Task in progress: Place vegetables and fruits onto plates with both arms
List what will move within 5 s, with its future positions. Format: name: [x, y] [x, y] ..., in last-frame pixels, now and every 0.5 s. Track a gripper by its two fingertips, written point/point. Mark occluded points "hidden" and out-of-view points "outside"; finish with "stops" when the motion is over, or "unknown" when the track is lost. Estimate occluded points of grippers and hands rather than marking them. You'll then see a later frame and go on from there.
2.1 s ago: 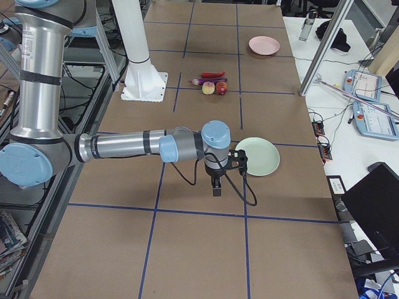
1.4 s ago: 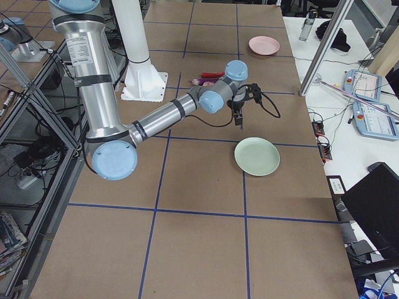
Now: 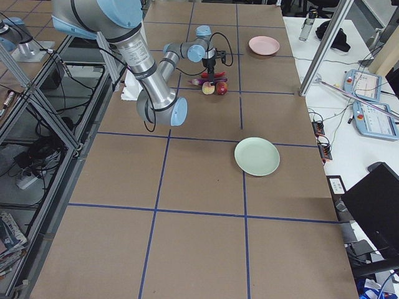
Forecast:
yellow-pink peach: [208, 88] [208, 88] [212, 84] [218, 77] [232, 107] [246, 140] [249, 152] [247, 154] stops
robot's right gripper: [213, 77]/[212, 85] [209, 83]/[209, 91] [209, 82]/[209, 88] [218, 73]/[219, 79] [241, 99]/[245, 107] [251, 137]/[257, 146] [248, 146]/[253, 157] [253, 122]/[259, 135] [244, 89]/[246, 101] [231, 74]/[232, 84] [225, 76]/[226, 86]

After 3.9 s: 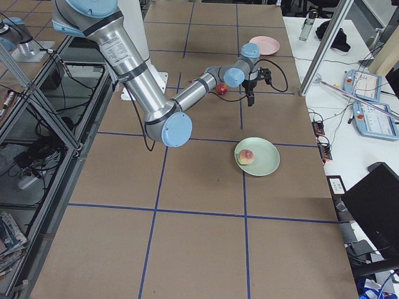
red pomegranate: [221, 88] [221, 88] [221, 88] [221, 88] [222, 87] [223, 87] [238, 92] [257, 119] [266, 141] [271, 156] [266, 160]
robot's right gripper: [247, 94]/[250, 106] [232, 75]/[233, 85] [226, 75]/[227, 85] [222, 82]/[223, 91] [221, 83]/[221, 92] [221, 84]/[221, 91] [235, 82]/[236, 90] [258, 113]/[262, 123] [258, 134]/[265, 146] [260, 133]/[267, 145] [268, 143]/[276, 158]

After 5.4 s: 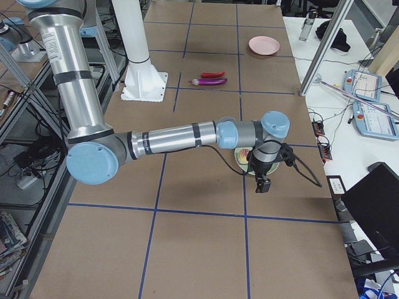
purple eggplant: [209, 82] [209, 82] [209, 82] [209, 82] [209, 82] [209, 82] [220, 75] [236, 65] [249, 53] [261, 41] [261, 43]
robot's left gripper: outside outside [236, 22]/[233, 28] [222, 54]/[222, 62] [217, 71]/[218, 79] [215, 76]/[216, 84] [216, 80]/[216, 84] [241, 63]/[242, 66] [264, 43]/[265, 46] [266, 40]/[267, 43] [264, 36]/[265, 44]
robot's right gripper: [248, 173]/[256, 192] [220, 179]/[222, 201] [222, 175]/[223, 196] stops

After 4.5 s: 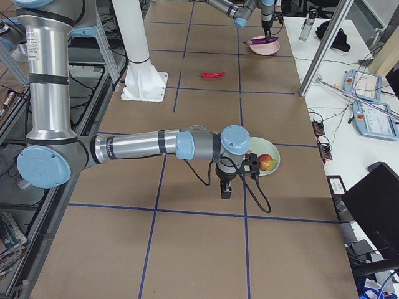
red chili pepper: [213, 75] [213, 75] [213, 75] [213, 75] [216, 72] [221, 69] [231, 61] [250, 46] [266, 34] [267, 37] [267, 40]
robot's left gripper: [266, 40]/[267, 43] [264, 36]/[265, 44] [247, 46]/[250, 52] [219, 61]/[221, 68] [204, 70]/[204, 78] [204, 74]/[204, 76] [223, 61]/[225, 63] [247, 42]/[249, 44] [258, 36]/[259, 38] [259, 32]/[263, 38] [257, 22]/[258, 27]

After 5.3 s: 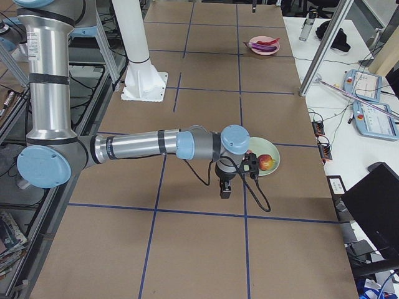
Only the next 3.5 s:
robot's left gripper: [253, 10]/[253, 14] outside/[242, 1] outside outside stops

